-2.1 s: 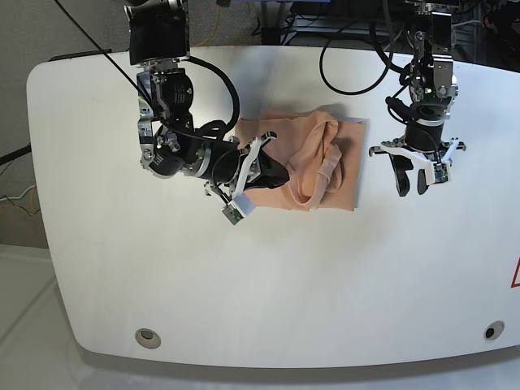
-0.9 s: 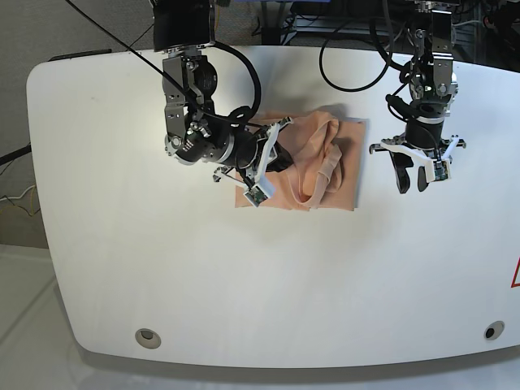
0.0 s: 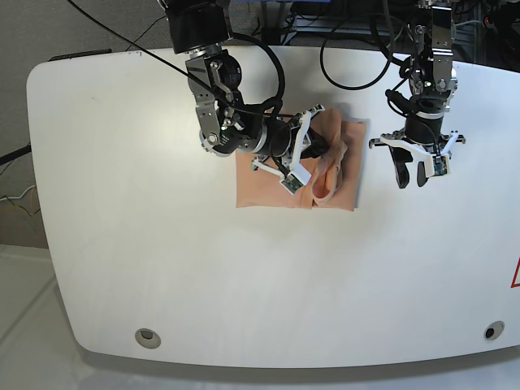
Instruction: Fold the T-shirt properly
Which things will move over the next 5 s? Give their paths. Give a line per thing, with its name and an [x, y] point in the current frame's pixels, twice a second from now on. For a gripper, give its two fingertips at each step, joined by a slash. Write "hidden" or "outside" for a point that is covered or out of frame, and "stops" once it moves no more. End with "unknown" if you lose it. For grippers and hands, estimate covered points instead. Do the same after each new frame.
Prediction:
robot's left gripper: [421, 185]/[405, 186] [421, 185]/[405, 187] [420, 186]/[404, 187] [372, 188]/[369, 187] [339, 169]/[337, 168] [317, 153]/[315, 153] [321, 143]/[319, 143] [345, 159]/[344, 159] [351, 178]/[350, 178] [340, 198]/[338, 197] [340, 200]/[338, 200]
robot's right gripper: [323, 149]/[321, 151] [351, 143]/[349, 145] [351, 158]/[349, 160] [312, 207]/[309, 209] [281, 214]/[278, 215] [285, 211]/[283, 213] [285, 200]/[283, 201] [269, 190]/[268, 190] [274, 169]/[273, 170] [263, 165]/[262, 165] [253, 156]/[252, 156]

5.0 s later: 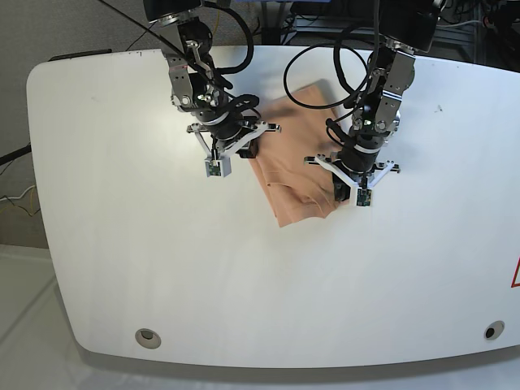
peach T-shirt: [299, 154] [299, 154] [299, 154] [299, 155] [300, 155] [297, 157] [289, 160] stops
robot's left gripper: [340, 200]/[338, 200] [335, 208]/[333, 208] [333, 191]/[331, 190] [334, 157]/[333, 157] [328, 141]/[327, 141] [329, 148]/[328, 148] [334, 170]/[332, 170] [350, 184]/[348, 184] [390, 182]/[388, 182] [444, 154]/[443, 154] [472, 117]/[472, 117]
robot's right gripper: [253, 156]/[252, 156] [252, 168]/[251, 168] [265, 205]/[264, 205] [285, 204]/[284, 204] [284, 202]/[283, 202] [269, 189]/[268, 189] [252, 190]/[251, 190] [250, 204]/[249, 204] [214, 215]/[213, 215] [142, 173]/[141, 173] [75, 125]/[74, 125]

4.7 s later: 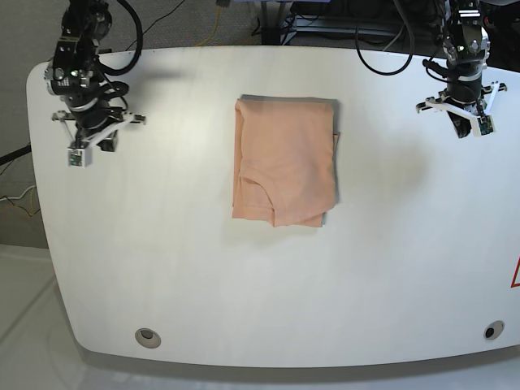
robot's left gripper: [463, 139]/[462, 140] [474, 98]/[473, 98] [469, 66]/[468, 67] [440, 48]/[440, 48] [410, 26]/[410, 26] [392, 3]/[391, 3] outside outside [363, 24]/[363, 23] [360, 8]/[359, 8] [359, 20]/[358, 20]
robot's right gripper: [120, 154]/[119, 154] [55, 110]/[54, 110] [41, 63]/[41, 63] [78, 19]/[77, 19] outside outside outside outside outside [226, 13]/[221, 13] [232, 11]/[229, 11]

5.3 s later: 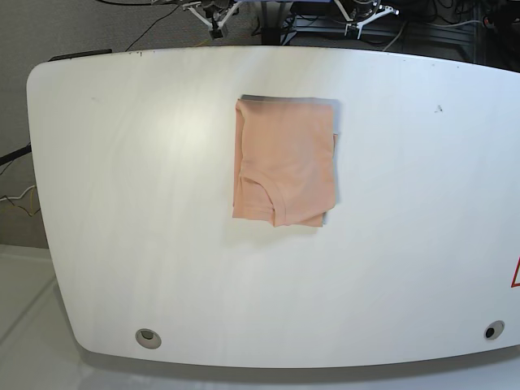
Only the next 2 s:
robot's right gripper: [234, 11]/[231, 11] [231, 11]/[228, 11] [208, 13]/[205, 13] [220, 13]/[217, 13] [216, 14]/[213, 13]

